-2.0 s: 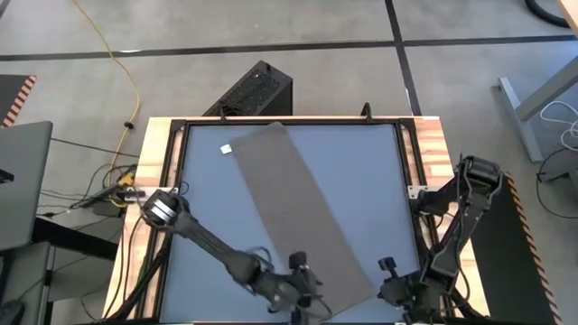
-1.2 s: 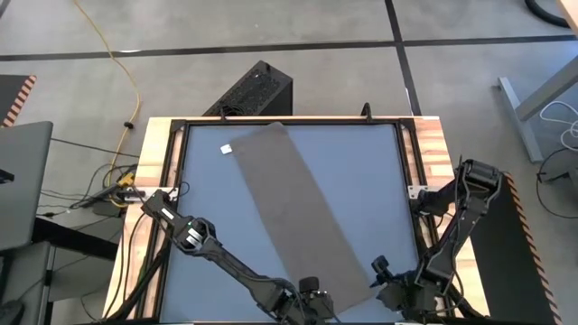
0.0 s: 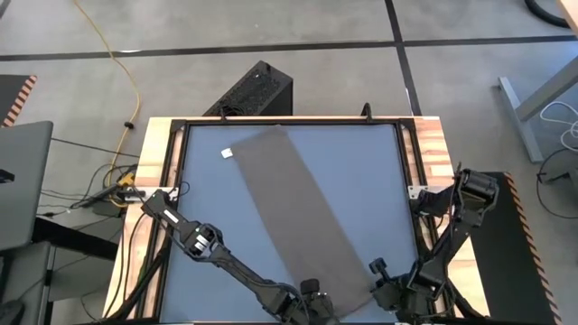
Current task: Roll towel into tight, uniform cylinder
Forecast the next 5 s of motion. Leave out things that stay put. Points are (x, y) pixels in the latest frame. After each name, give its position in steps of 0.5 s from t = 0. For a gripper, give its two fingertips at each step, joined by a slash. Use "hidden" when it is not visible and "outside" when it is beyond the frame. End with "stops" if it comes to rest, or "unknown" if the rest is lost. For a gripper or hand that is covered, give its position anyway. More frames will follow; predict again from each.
robot's left gripper: (323, 311)/(323, 315) (328, 305)/(328, 305) (329, 315)/(329, 323) (325, 308)/(325, 322) (322, 306)/(322, 307) outside outside (318, 321)/outside (326, 312)/(326, 319) (350, 315)/(350, 320) (349, 308)/(348, 310)
robot's right gripper: (373, 294)/(372, 293) (375, 280)/(375, 279) (376, 282)/(376, 281) (375, 280)/(375, 279) (376, 282)/(376, 280) (379, 290)/(379, 289) (371, 283)/(371, 282) (367, 279)/(367, 278) (365, 277)/(365, 276) stops

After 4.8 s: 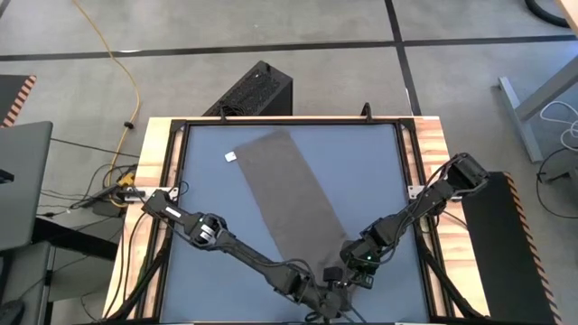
robot's left gripper: (351, 308)/(351, 310) (344, 305)/(344, 307) (340, 302)/(340, 303) (338, 301)/(338, 302) (337, 303)/(337, 304) (337, 302)/(337, 304) (336, 304)/(336, 305) (335, 307)/(335, 309) (335, 307)/(335, 308) (338, 308)/(338, 309) (335, 302)/(335, 303)
robot's right gripper: (363, 275)/(364, 274) (365, 277)/(365, 275) (368, 281)/(370, 275) (377, 281)/(375, 268) (374, 280)/(372, 267) (368, 282)/(367, 275) (376, 287)/(376, 286) (384, 295)/(382, 286) (371, 296)/(367, 284) (369, 293)/(365, 280) (367, 286)/(366, 283)

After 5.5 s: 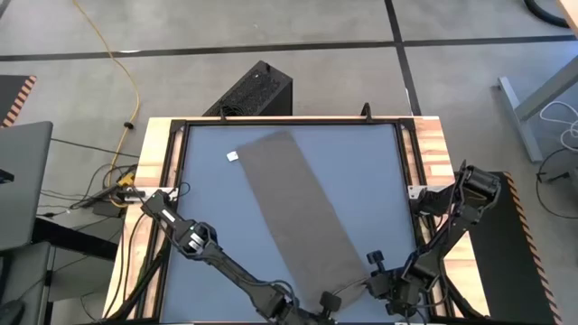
robot's left gripper: outside outside outside (330, 323)/(330, 323) (321, 318)/(321, 318) (316, 310)/(316, 310) (316, 311)/(316, 311) (316, 311)/(315, 313) outside (329, 316)/(326, 323) (322, 310)/(319, 323)

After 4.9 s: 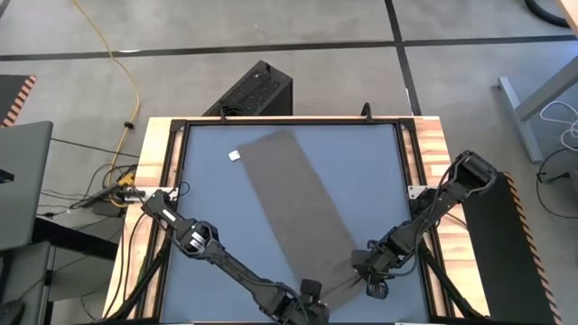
robot's left gripper: (322, 312)/outside (318, 309)/(315, 322) (309, 299)/(309, 302) (315, 316)/(315, 316) (322, 323)/(322, 323) outside (325, 323)/(325, 323) (313, 317)/(313, 317) stops

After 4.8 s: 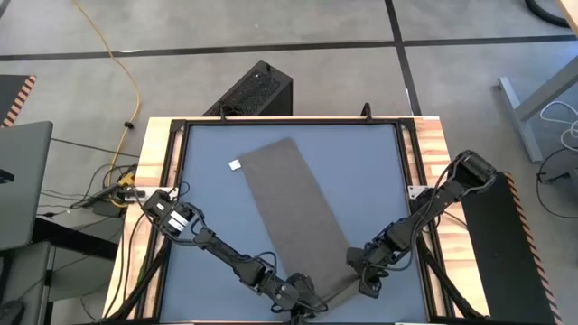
robot's left gripper: (313, 319)/(313, 320) (312, 304)/(313, 310) (319, 307)/(319, 314) (318, 305)/(317, 318) (318, 308)/(317, 323) (312, 306)/(313, 321) (316, 316)/(316, 318) (317, 319)/(317, 319) (308, 318)/(309, 323) (319, 319)/outside (338, 309)/(338, 319)
robot's right gripper: (364, 284)/(364, 282) (365, 279)/(366, 274) (368, 267)/(369, 261) (368, 291)/(364, 280) (367, 297)/(360, 279) (363, 296)/(357, 279) (366, 296)/(363, 288) (373, 298)/(372, 296) (365, 290)/(364, 289) (369, 292)/(369, 291) (366, 285)/(366, 284)

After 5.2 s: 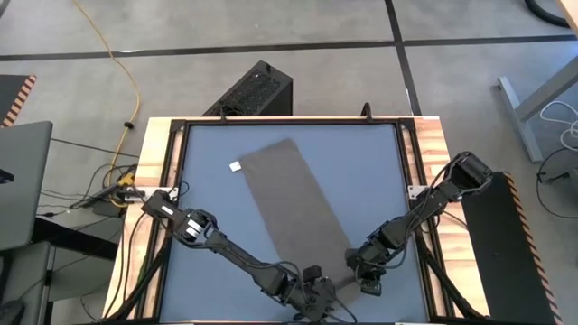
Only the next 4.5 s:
robot's left gripper: (334, 300)/(335, 310) (336, 293)/(338, 303) (329, 301)/(331, 312) (331, 312)/(332, 315) (324, 306)/(324, 306) (321, 303)/(321, 303) (321, 299)/(321, 299) (321, 300)/(321, 300) (323, 303)/(324, 306) (321, 299)/(323, 305)
robot's right gripper: (366, 286)/(366, 285) (366, 286)/(366, 285) (367, 286)/(367, 285) (367, 286)/(367, 285) (364, 281)/(364, 278) (373, 279)/(372, 271) (374, 297)/(370, 289) (371, 293)/(366, 281) (369, 288)/(365, 277) (369, 286)/(365, 278)

